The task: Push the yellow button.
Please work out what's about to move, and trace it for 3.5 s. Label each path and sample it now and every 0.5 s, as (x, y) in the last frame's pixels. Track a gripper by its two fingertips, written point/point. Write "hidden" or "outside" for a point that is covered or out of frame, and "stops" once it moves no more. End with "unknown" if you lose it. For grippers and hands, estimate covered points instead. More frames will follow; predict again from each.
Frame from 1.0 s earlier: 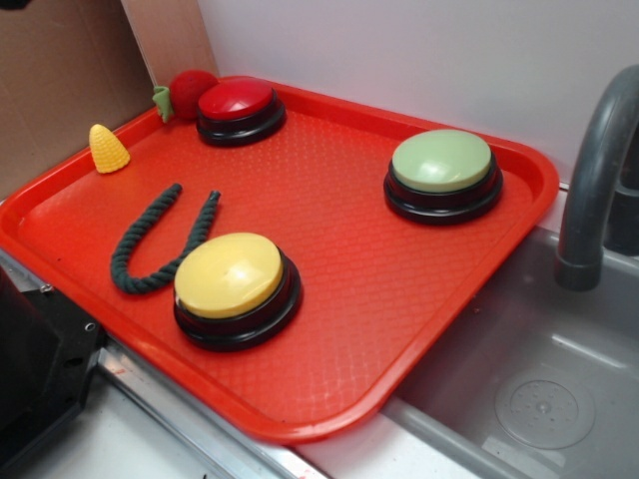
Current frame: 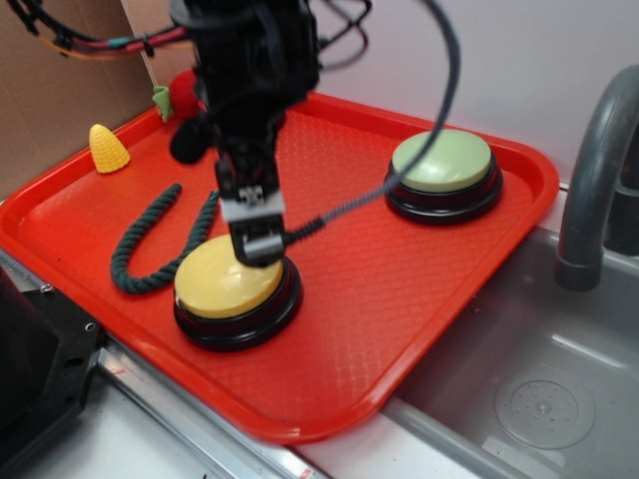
robot's right gripper: (249, 159)/(268, 225) (257, 236)/(266, 303) (271, 238)/(282, 299) (265, 200)/(277, 261) (259, 176)/(272, 235) (242, 154)/(258, 210) (228, 133)/(245, 188) (217, 115)/(236, 167)

